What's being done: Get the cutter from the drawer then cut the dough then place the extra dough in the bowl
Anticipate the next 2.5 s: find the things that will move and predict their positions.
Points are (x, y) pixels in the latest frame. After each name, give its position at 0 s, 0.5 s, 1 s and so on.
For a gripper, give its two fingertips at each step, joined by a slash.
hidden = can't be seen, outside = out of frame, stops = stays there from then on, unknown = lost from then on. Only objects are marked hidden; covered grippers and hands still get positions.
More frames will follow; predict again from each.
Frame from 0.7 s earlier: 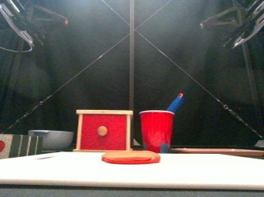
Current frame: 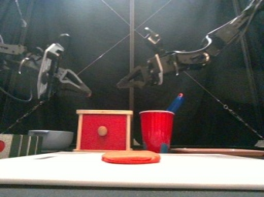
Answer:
left gripper: (91, 93)/(89, 96) (99, 107)/(93, 115) (107, 122)/(97, 135) (112, 130)/(104, 140) (112, 132)/(104, 141) (111, 132)/(103, 141)
right gripper: (117, 85)/(118, 87) (107, 96)/(109, 98) (97, 107)/(100, 110) (95, 110)/(98, 112) stops

